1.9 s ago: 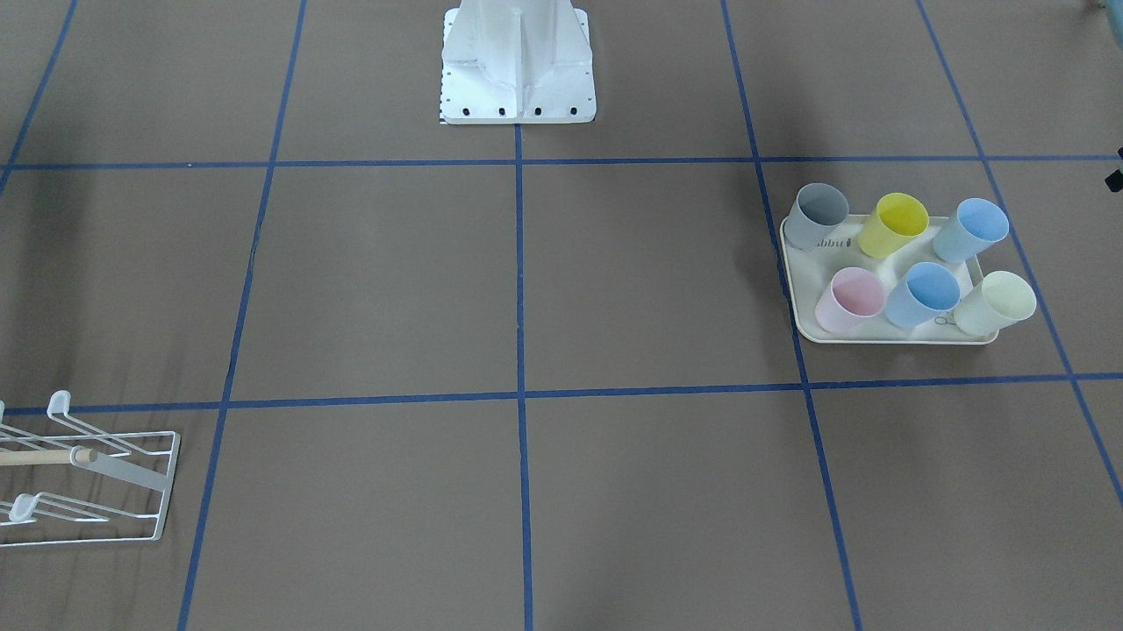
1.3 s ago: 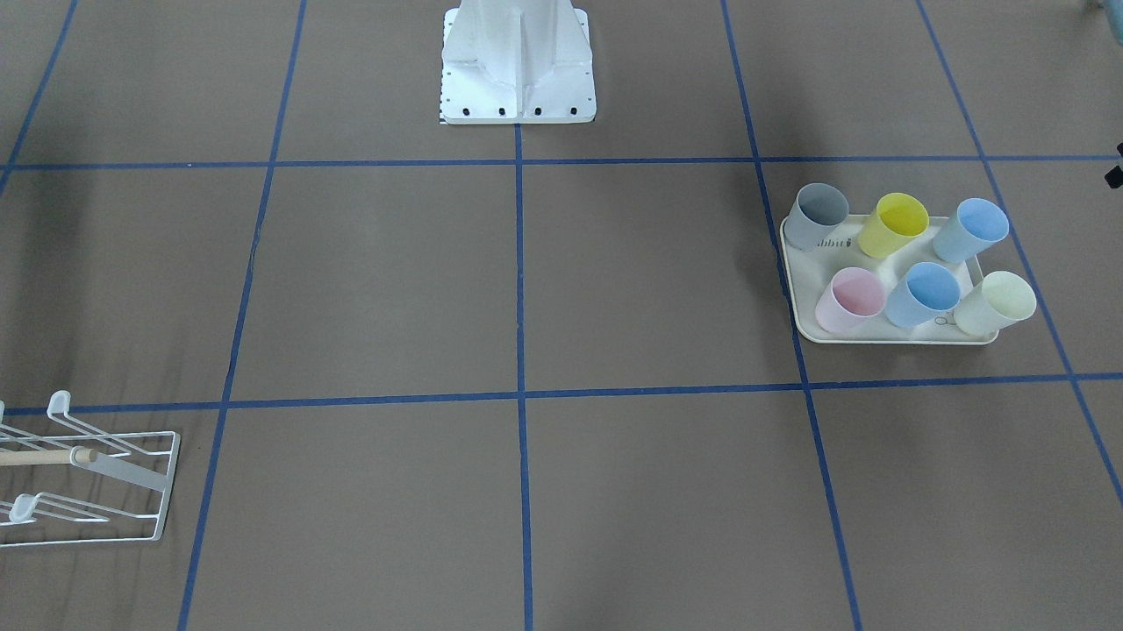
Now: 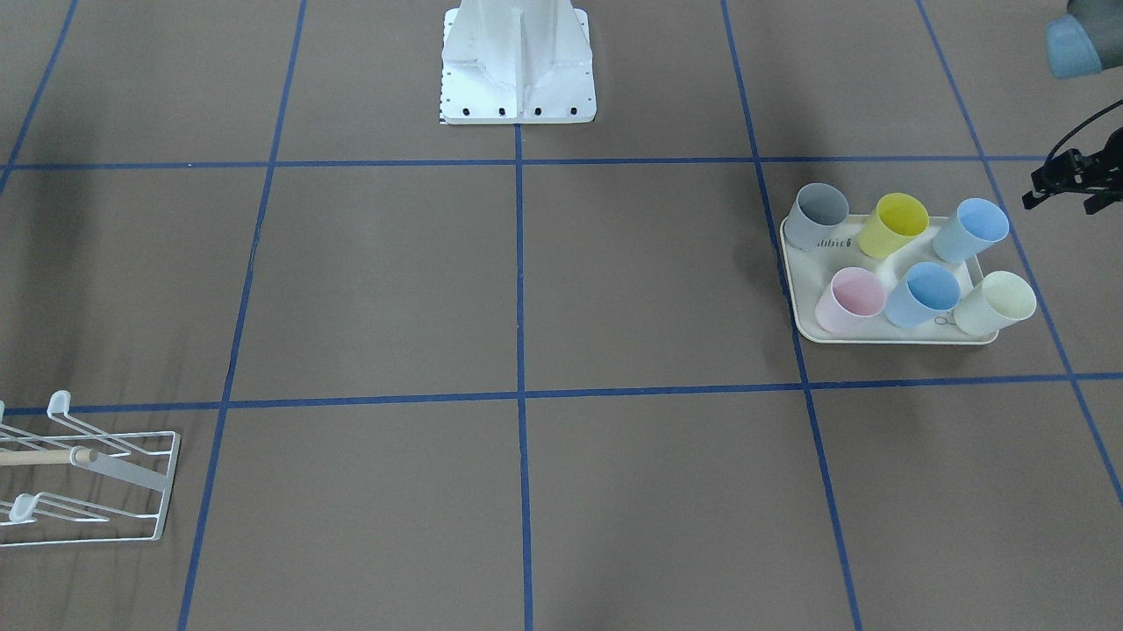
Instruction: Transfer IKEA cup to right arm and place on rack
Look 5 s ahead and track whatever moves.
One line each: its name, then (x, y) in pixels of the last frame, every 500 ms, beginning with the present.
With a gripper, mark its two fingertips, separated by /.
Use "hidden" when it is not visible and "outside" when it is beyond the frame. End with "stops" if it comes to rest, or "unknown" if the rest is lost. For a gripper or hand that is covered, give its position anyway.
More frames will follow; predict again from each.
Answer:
light blue cup: (970, 230) (970, 230) (970, 230) (971, 227) (971, 222) (972, 218) (1009, 219) (976, 228) (908, 241) (821, 242) (747, 237)
robot's left gripper: (1086, 209)/(1029, 204) (1067, 232)/(1012, 225) (1049, 238)/(996, 231) (1035, 238)/(984, 229) (1008, 236)/(989, 233) (993, 220)/(992, 220) (1041, 216)/(1040, 215) (1042, 212)/(1041, 212) (941, 226)/(940, 227) (843, 230)/(842, 230) (773, 221)/(772, 222)
robot's right gripper: outside outside outside outside outside outside (62, 279)/outside (153, 281)/(87, 315) (278, 273)/(215, 312) (395, 245)/(335, 282) (449, 197)/(398, 235)

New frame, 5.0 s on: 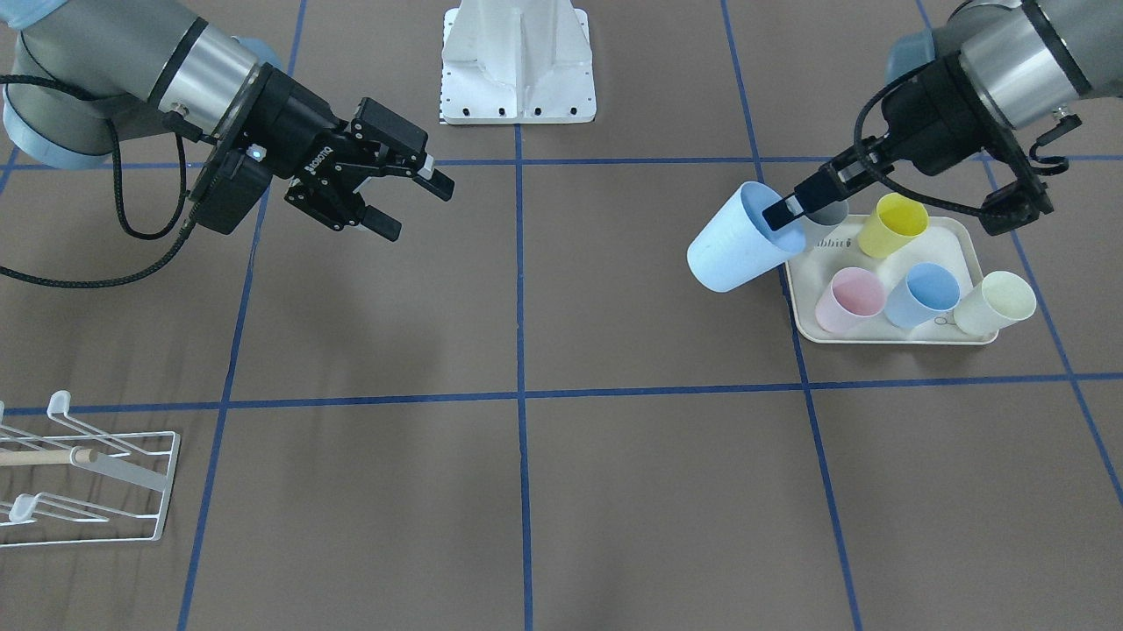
light blue cup: (744, 237) (679, 214) (614, 191) (572, 154) (548, 119) (544, 105) (540, 92) (534, 85) (527, 81) (519, 79) (508, 79)
robot's left gripper: (770, 221)/(769, 221) (666, 206)/(666, 206) (627, 176)/(627, 177) (579, 122)/(579, 123) (574, 90)/(574, 91) (571, 79)/(572, 80) (568, 62)/(568, 63) (557, 54)/(558, 56) (550, 51)/(550, 53) stops
robot's right gripper: (450, 195)/(400, 233) (468, 151)/(428, 195) (461, 122)/(440, 172) (478, 104)/(466, 163) (470, 96)/(469, 165) (486, 58)/(502, 134) (487, 52)/(508, 129) (486, 53)/(508, 131) (493, 54)/(513, 125) (498, 51)/(517, 117) (496, 53)/(514, 112)

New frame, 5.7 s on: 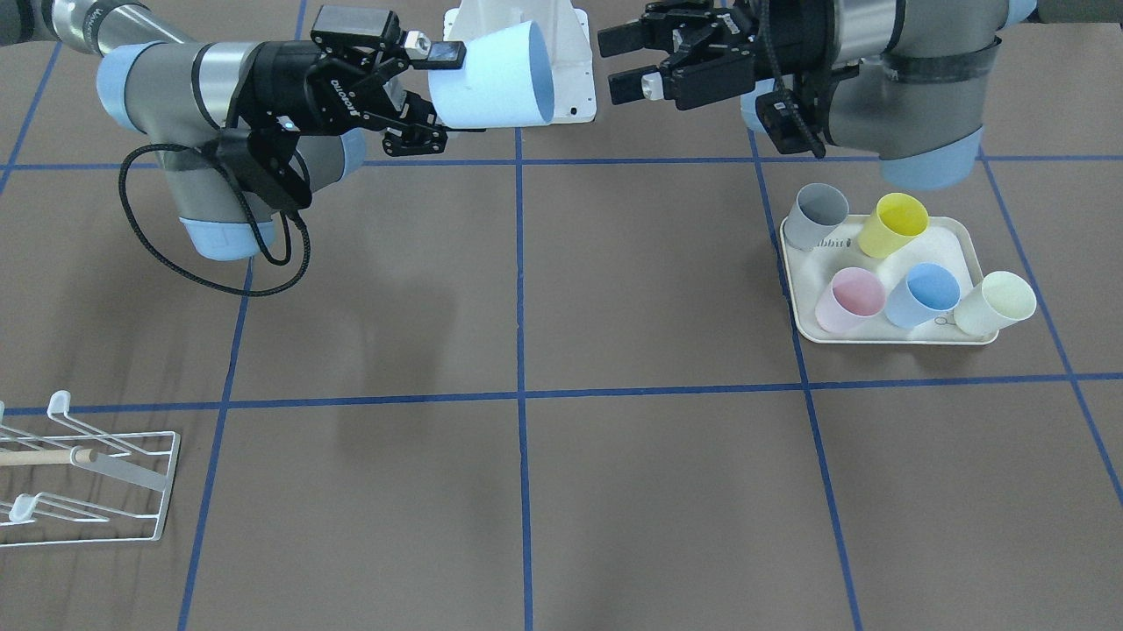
light blue cup: (491, 79) (324, 159) (157, 239) (60, 286) hidden hidden hidden hidden hidden hidden hidden
robot's left gripper: (603, 50)/(614, 89) (673, 112)/(688, 135) (691, 143)/(705, 166) (695, 164)/(708, 190) (696, 175)/(711, 202) (704, 185)/(719, 213) (725, 206)/(738, 230) (823, 249)/(825, 255) (889, 269)/(881, 267) (895, 268)/(887, 266) (898, 266)/(890, 265)
robot's right gripper: (466, 61)/(486, 119) (355, 154)/(366, 207) (178, 243)/(168, 287) outside outside outside outside outside outside outside outside

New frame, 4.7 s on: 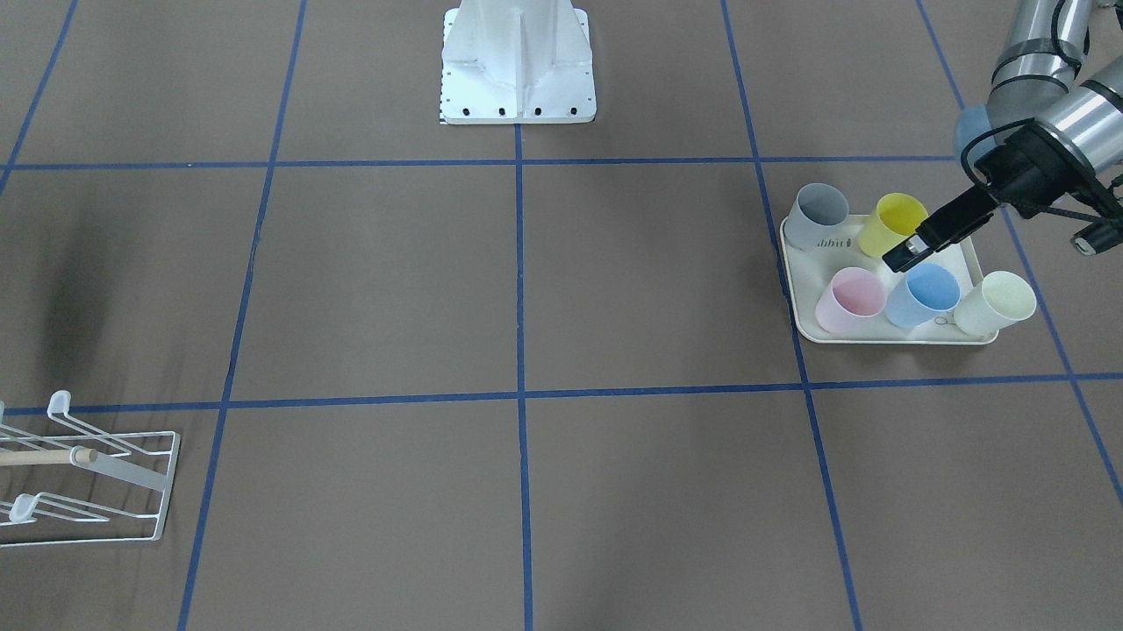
robot's left gripper: (896, 267)/(888, 265) (900, 265)/(892, 264) (900, 265)/(893, 264) (900, 266)/(891, 264) (925, 273)/(908, 269) (1002, 276)/(969, 268) (1093, 284)/(1041, 278) outside/(1069, 286) (1112, 288)/(1054, 291) (1079, 290)/(1023, 292) (1058, 291)/(1010, 292)

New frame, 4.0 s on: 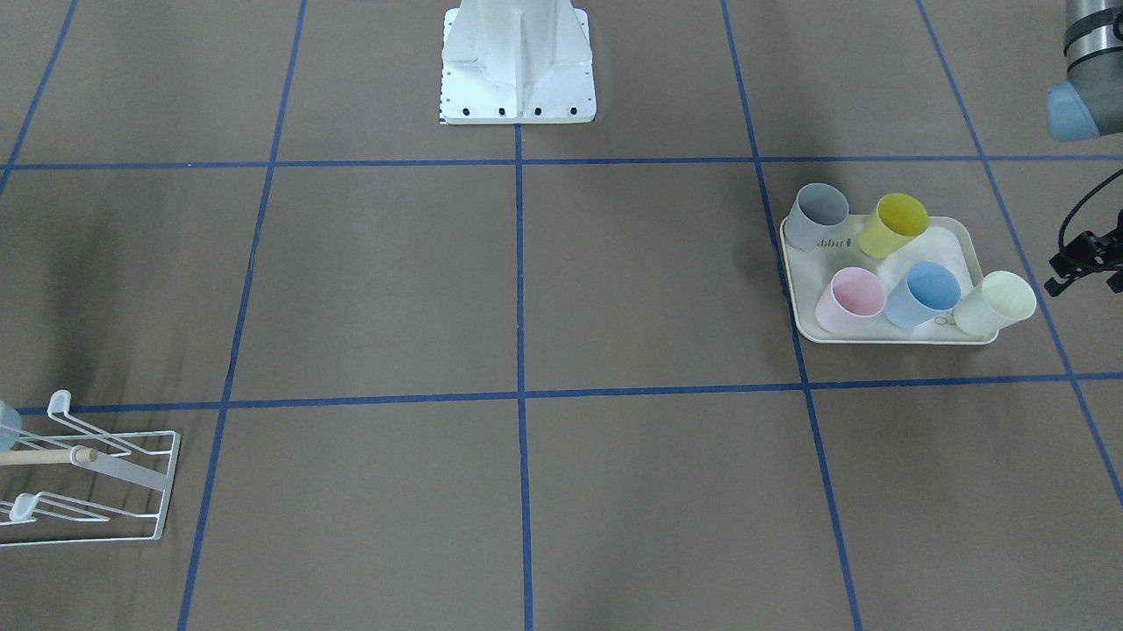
cream white cup: (995, 303) (994, 302) (992, 301) (991, 298) (986, 286) (1039, 275) (1022, 261) (911, 233) (763, 199) (666, 146) (570, 91)
robot's left gripper: (1111, 288)/(1053, 291) (1078, 290)/(1022, 292) (1057, 291)/(1010, 292) (1019, 297)/(1014, 297) (1012, 285)/(1010, 285) (1071, 271)/(1070, 271) (1052, 255)/(1051, 255) (953, 227)/(952, 227) (795, 200)/(794, 200) (655, 153)/(654, 152) (579, 98)/(578, 97)
robot's right gripper: outside outside outside outside outside outside (69, 276)/outside (178, 247)/(117, 274) (251, 206)/(203, 241) (283, 153)/(248, 203) (331, 62)/(322, 129)

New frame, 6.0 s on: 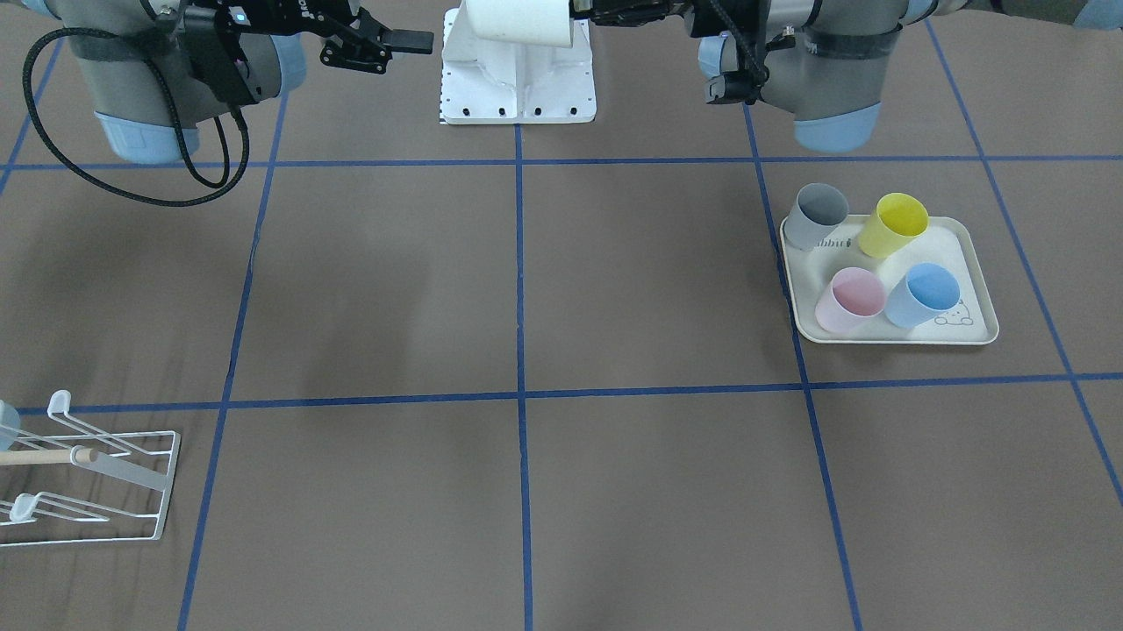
cream white cup: (519, 9) (499, 4) (483, 1) (480, 3) (479, 2) (477, 2) (473, 2) (469, 2) (440, 42) (386, 117) (346, 174)
robot's left gripper: (547, 9)/(547, 8) outside outside (510, 3)/(510, 3) (509, 0)/outside outside outside (504, 0)/outside (534, 18)/outside (600, 111)/(602, 81) (743, 208)/(730, 181)
robot's right gripper: outside/(434, 44) outside/(451, 44) outside/(456, 34) outside/(458, 29) outside/(458, 32) outside/(459, 31) outside/(465, 14) outside/(463, 15) outside/(455, 16) (382, 17)/(389, 79) (314, 155)/(300, 203)

